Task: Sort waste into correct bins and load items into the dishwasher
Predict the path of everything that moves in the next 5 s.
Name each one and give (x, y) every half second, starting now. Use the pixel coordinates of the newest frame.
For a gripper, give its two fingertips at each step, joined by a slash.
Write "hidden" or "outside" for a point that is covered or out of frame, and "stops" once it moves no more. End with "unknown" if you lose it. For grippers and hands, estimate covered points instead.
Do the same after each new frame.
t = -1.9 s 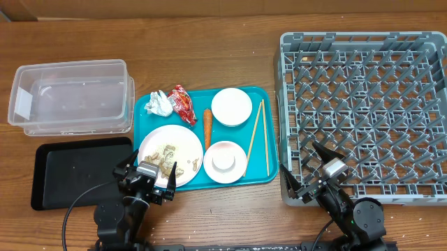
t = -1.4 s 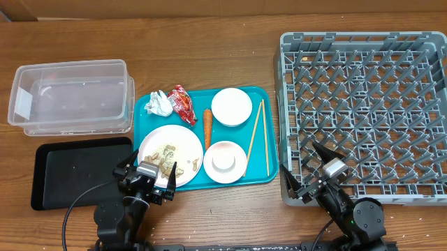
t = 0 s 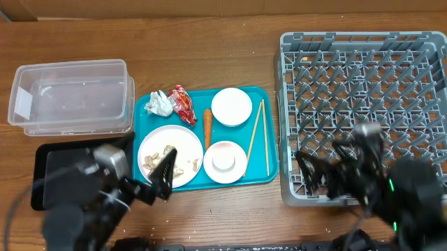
white cup: (223, 160) hidden hidden hidden hidden hidden (314, 134) (307, 135) (302, 136) stops
robot's left gripper: (134, 132)/(173, 147) (118, 123)/(158, 123) (94, 136)/(134, 122) (95, 138)/(135, 126) (95, 139)/(135, 127) (95, 140)/(135, 127) (95, 140)/(135, 128) (98, 139)/(138, 126) (144, 121)/(181, 121) (117, 111)/(158, 102) (109, 116)/(152, 107)
robot's right gripper: (298, 156)/(332, 143) (248, 141)/(277, 135) (216, 162)/(245, 154) (216, 159)/(240, 154) (214, 161)/(240, 156) (220, 163)/(241, 159) (293, 129)/(318, 132) (305, 129)/(335, 136) (292, 111)/(322, 117) (242, 164)/(266, 160) (243, 162)/(254, 161)

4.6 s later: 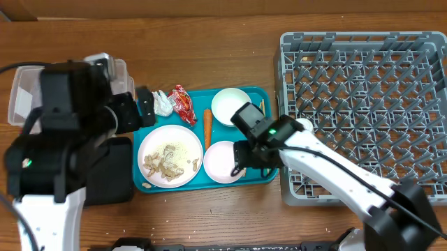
pink bowl: (225, 162) (225, 161) (234, 146) (307, 97) (366, 68) (362, 68) (340, 83) (332, 91) stops
robot's left gripper: (109, 106)/(152, 97) (110, 116)/(153, 106) (112, 114)/(154, 105) (115, 113)/(156, 103) (119, 112)/(159, 102) stops
robot's right gripper: (241, 163)/(263, 160) (242, 161)/(253, 160) (256, 160)/(257, 160) (349, 105)/(350, 105) (393, 85)/(393, 85) (374, 83)/(374, 83) (325, 96)/(347, 89) (250, 85)/(271, 85) (243, 116)/(254, 117) (252, 116)/(252, 116) (334, 69)/(335, 69)

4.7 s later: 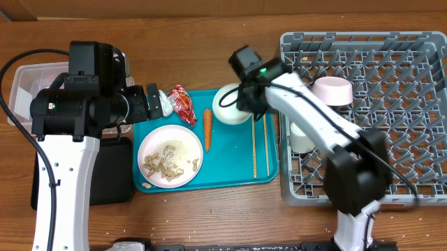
white bowl: (233, 104) hidden (421, 73) (399, 75) (376, 78) (366, 79) stops
wooden chopstick: (254, 139) (254, 139) (254, 139) (254, 139) (254, 139) (254, 139) (254, 139) (254, 133) (255, 103) (275, 77) (300, 73)
robot's right gripper: (258, 105)/(258, 105) (397, 68)/(397, 68) (427, 84)/(427, 84) (414, 89)/(414, 89) (366, 87)/(386, 84) (322, 76)/(348, 77) (245, 140)/(258, 138) (254, 159)/(263, 158) (254, 150)/(255, 150) (290, 92)/(290, 92) (284, 101)/(293, 99)

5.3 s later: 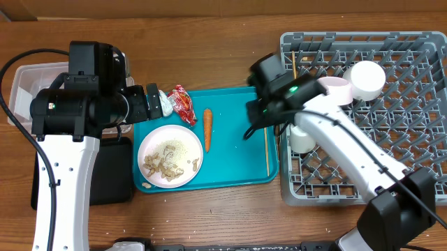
wooden chopstick: (265, 137) (265, 137) (259, 140) (262, 133) (282, 105) (296, 86) stops
orange carrot: (207, 130) (207, 130) (207, 130) (207, 130) (207, 130) (207, 130) (207, 130) (208, 130) (209, 130) (204, 127) (150, 138)
robot's left gripper: (119, 112)/(159, 102) (119, 112)/(159, 102) (119, 112)/(159, 102) (119, 112)/(159, 102) (119, 112)/(159, 102) (119, 112)/(159, 102) (139, 108)/(174, 97) (198, 123)/(218, 123) (201, 131)/(216, 130) (201, 131)/(206, 131) (145, 131)/(151, 128)
robot's right gripper: (254, 121)/(264, 118) (261, 134)/(272, 131) (261, 138)/(265, 137) (251, 123)/(251, 123) (296, 75)/(298, 75) (286, 83)/(299, 81) (356, 121)/(408, 118) (362, 123)/(416, 122) stops

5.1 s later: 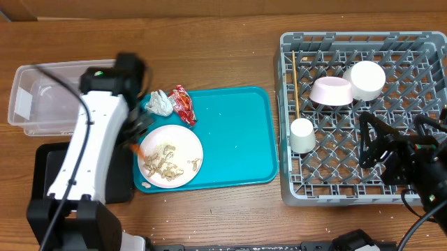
orange carrot: (131, 142) (107, 178) (99, 199) (99, 199) (99, 199) (99, 199) hidden hidden (99, 199) (99, 199) hidden
red snack wrapper: (182, 105) (182, 105) (182, 105) (182, 105) hidden (108, 89) (99, 109) stops
crumpled white napkin: (159, 104) (159, 104) (159, 104) hidden hidden (161, 102) (161, 102) (159, 95) (146, 90) (101, 96) (92, 95)
robot's left gripper: (126, 145)/(131, 141) (91, 179)/(111, 156) (147, 105)/(177, 98) (179, 113)/(202, 112) (187, 110)/(188, 110) (105, 87)/(116, 81) (135, 82)/(161, 75) (153, 109)/(166, 108) (150, 72)/(150, 72) (93, 77)/(112, 70) (184, 115)/(199, 116)

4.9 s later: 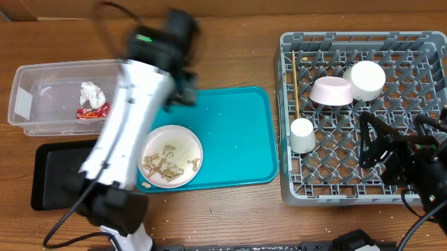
pale pink plate: (170, 156) (170, 156) (170, 156) (170, 152) (167, 140) (140, 138) (115, 148) (95, 157) (86, 153) (101, 125) (185, 64)
rice and peanut shell scraps: (168, 162) (168, 162) (168, 161) (169, 158) (167, 147) (142, 146) (113, 163) (92, 180) (98, 180) stops
robot's left gripper: (169, 104)/(188, 104) (192, 141)/(204, 140) (199, 146)/(201, 146) (198, 147)/(199, 147) (199, 135)/(199, 135) (177, 131)/(178, 131) (119, 129)/(119, 129) (109, 137)/(109, 137) (82, 147)/(82, 147) (93, 130)/(93, 130) (220, 72)/(220, 73)

